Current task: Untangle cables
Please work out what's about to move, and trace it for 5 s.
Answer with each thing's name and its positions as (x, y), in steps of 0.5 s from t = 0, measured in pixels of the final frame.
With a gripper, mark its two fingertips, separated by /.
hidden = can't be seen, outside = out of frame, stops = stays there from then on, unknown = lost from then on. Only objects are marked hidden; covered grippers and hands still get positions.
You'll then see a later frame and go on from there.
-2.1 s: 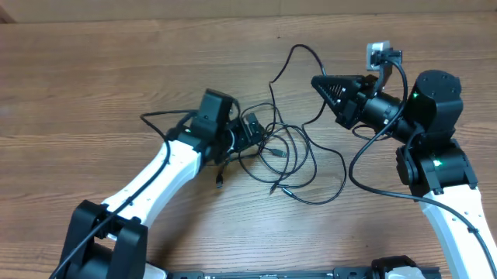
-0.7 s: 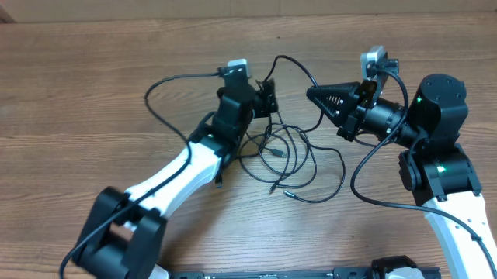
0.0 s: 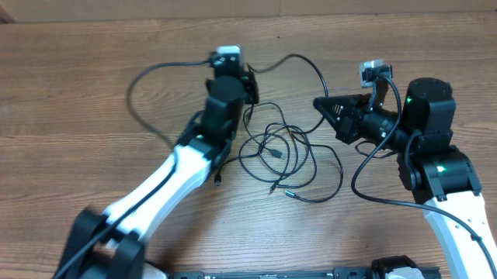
black cable with silver plug: (295, 132) (298, 137) (290, 130) (290, 129) (289, 128) (290, 130) (287, 134) (283, 131) (281, 128) (278, 122) (277, 121)
robot's left gripper: (238, 58)/(239, 58) (204, 75)/(226, 76) (207, 90)/(250, 97) (237, 102)/(269, 127) (249, 105)/(275, 135) (231, 96)/(249, 131) (263, 95)/(274, 130) (269, 110)/(273, 144) (270, 115)/(272, 151) (280, 122)/(279, 158) (281, 132)/(280, 149)
robot's right gripper: (318, 101)/(318, 101) (311, 101)/(311, 101) (291, 82)/(291, 82) (288, 88)/(288, 88) (299, 90)/(299, 90) (305, 89)/(305, 89) (284, 105)/(284, 105) (280, 86)/(280, 86) (287, 75)/(287, 75) (274, 65)/(274, 65) (281, 54)/(281, 54)

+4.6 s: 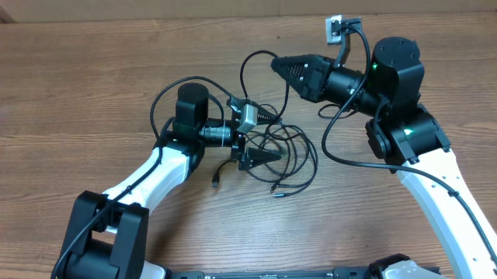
black cable with silver plug: (278, 121) (277, 121) (271, 115) (261, 105) (219, 86) (196, 82) (157, 114) (110, 151) (61, 186) (47, 197) (52, 200)
robot's left gripper: (280, 123)/(279, 157) (282, 135)/(281, 147) (282, 142)/(282, 142) (265, 121)/(265, 121) (234, 86)/(234, 86) (208, 80)/(208, 80) (161, 94)/(161, 94) (103, 122)/(103, 122) (19, 158)/(19, 158) outside (20, 202)/(21, 194)
robot's right gripper: (276, 62)/(276, 62) (281, 54)/(281, 54) (279, 56)/(279, 56) (302, 59)/(327, 73) (336, 90)/(373, 112) (292, 121)/(326, 136) (285, 142)/(317, 154) stops

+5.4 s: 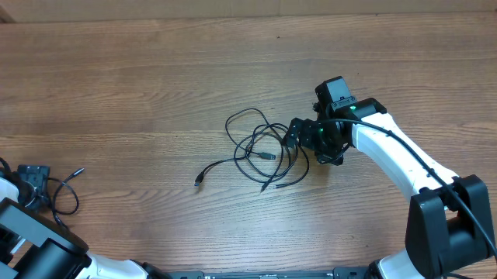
black cable with silver plug: (48, 195) (45, 184) stops
robot's left gripper: (33, 218)/(39, 180) (15, 179)/(17, 137) (61, 134)/(68, 98) (159, 122)/(192, 105) (191, 129)/(229, 120) (221, 130)/(251, 123) (247, 133)/(264, 132) (253, 137)/(259, 136) (251, 134)/(251, 134) stops

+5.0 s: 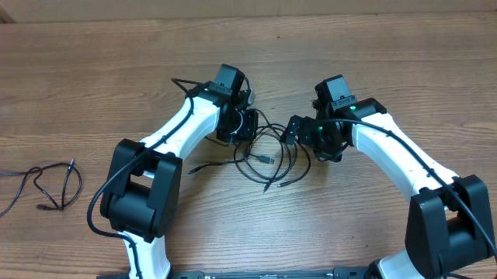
black USB cable: (254, 146) (253, 142) (256, 146) (270, 138) (261, 136) (225, 136) (217, 136) (227, 139) (250, 149) (260, 155) (260, 159)
thin coiled black cable: (265, 158) (262, 153) (258, 157) (259, 151) (258, 159) (256, 164) (253, 164) (249, 163) stops
robot's left gripper: (253, 135)/(254, 135) (250, 124)/(250, 124) (260, 128)/(261, 128) (259, 110)/(259, 110) (177, 83)/(177, 83) (120, 78)/(120, 78) (165, 87)/(165, 87) (214, 94)/(214, 94) (219, 95)/(219, 95) (206, 107)/(206, 107) (211, 110)/(211, 110)
robot's right gripper: (283, 140)/(315, 152) (279, 133)/(300, 145) (270, 130)/(284, 145) (289, 136)/(290, 138) (313, 152)/(313, 152) (323, 153)/(323, 153) (280, 128)/(280, 128) (241, 125)/(241, 125) (233, 125)/(233, 125) (267, 132)/(288, 136) (312, 145)/(344, 159)

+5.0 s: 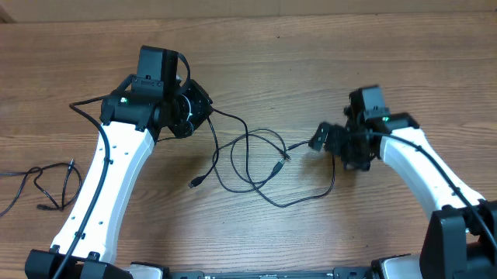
black USB cable: (260, 159) (252, 162) (245, 164) (231, 162) (217, 159) (210, 157) (204, 157) (202, 157) (208, 157) stops
robot's left gripper: (211, 110)/(211, 110) (210, 110)/(210, 110) (207, 129)/(208, 126) (222, 126)/(222, 126) (148, 121)/(159, 103) (119, 141)/(144, 108) (123, 150)/(151, 121) (131, 155)/(158, 126) (137, 150)/(164, 122) (188, 132)/(223, 123) (214, 145)/(239, 143)
robot's right gripper: (312, 145)/(344, 159) (308, 158)/(310, 158) (285, 153)/(285, 153) (265, 165)/(265, 165) (248, 153)/(250, 153) (233, 149)/(234, 149) (232, 145)/(233, 145) (206, 162)/(207, 162) (216, 114)/(237, 110) (268, 115)/(309, 114) (278, 114)/(320, 116)

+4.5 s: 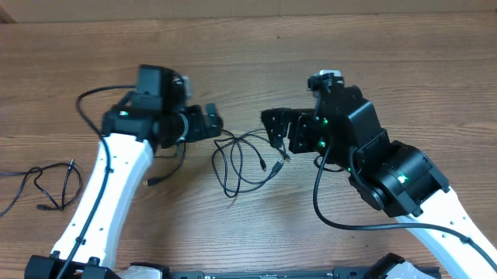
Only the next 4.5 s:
black USB cable: (208, 157) (208, 157) (208, 157) (207, 158) (206, 159) (203, 159) (194, 147) (175, 112) (107, 82) (67, 84)
robot's left gripper: (188, 132)/(223, 123) (214, 145)/(239, 143) (193, 155)/(209, 154) (179, 149)/(209, 148) (179, 139)/(206, 139) (183, 151)/(207, 153) (186, 153)/(186, 153) (165, 98)/(165, 98) (91, 75)/(91, 75) (37, 69)/(37, 69)
robot's right gripper: (268, 115)/(309, 114) (278, 114)/(320, 116) (278, 115)/(321, 117) (279, 117)/(322, 119) (280, 119)/(323, 121) (280, 120)/(323, 121) (276, 121)/(318, 123) (279, 128)/(321, 129) stops

